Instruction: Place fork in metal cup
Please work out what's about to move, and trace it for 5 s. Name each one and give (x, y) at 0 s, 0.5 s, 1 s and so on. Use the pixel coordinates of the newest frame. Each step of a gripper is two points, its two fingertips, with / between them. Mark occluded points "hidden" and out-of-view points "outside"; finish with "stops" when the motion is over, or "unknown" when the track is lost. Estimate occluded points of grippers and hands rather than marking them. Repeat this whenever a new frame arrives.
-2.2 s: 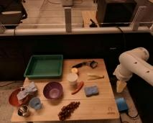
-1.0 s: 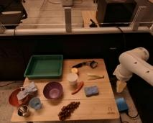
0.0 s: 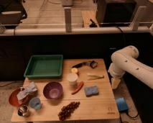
robot's right gripper: (112, 85)/(107, 69) (109, 82)/(104, 67) (107, 81)/(102, 65) (105, 79)/(101, 64) (100, 80)/(95, 65) (86, 83)/(79, 68) (69, 86)/(60, 72) (53, 88)/(46, 78) (50, 82)/(49, 80) (49, 79)/(48, 78) (48, 79)/(46, 77)

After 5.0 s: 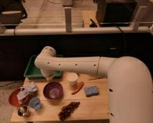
robot's right gripper: (48, 79)/(46, 77) (43, 78)/(37, 67) (34, 76)/(27, 61) (29, 78)/(22, 63) (23, 81)/(15, 68) (22, 85)/(15, 72) (22, 85)/(17, 75) (24, 87)/(18, 75) (23, 87)/(18, 76) (18, 90)/(14, 76) (18, 90)/(15, 77)

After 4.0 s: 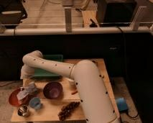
red bowl: (19, 97) (19, 97) (19, 98) (19, 98) (18, 99) (18, 99) (18, 100) stops
gray cloth: (27, 91) (27, 91) (27, 92) (27, 93) (27, 93) (27, 94) stops
silver fork: (21, 95) (21, 95) (21, 96) (21, 96) (21, 97) (21, 97) stops
robot's right gripper: (23, 87)/(18, 76) (18, 90)/(14, 76) (18, 90)/(15, 77) (18, 91)/(15, 78) (16, 88)/(15, 81) (16, 88)/(14, 82) (16, 91)/(14, 80) (15, 91)/(12, 79) (15, 87)/(13, 81) (19, 90)/(15, 77) (21, 91)/(18, 76)

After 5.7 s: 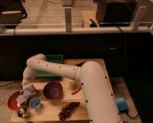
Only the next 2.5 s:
robot's right gripper: (21, 86)/(21, 81) (18, 83)/(18, 82) (19, 87)/(18, 78) (19, 90)/(17, 75) (18, 90)/(17, 76) (18, 90)/(16, 78)

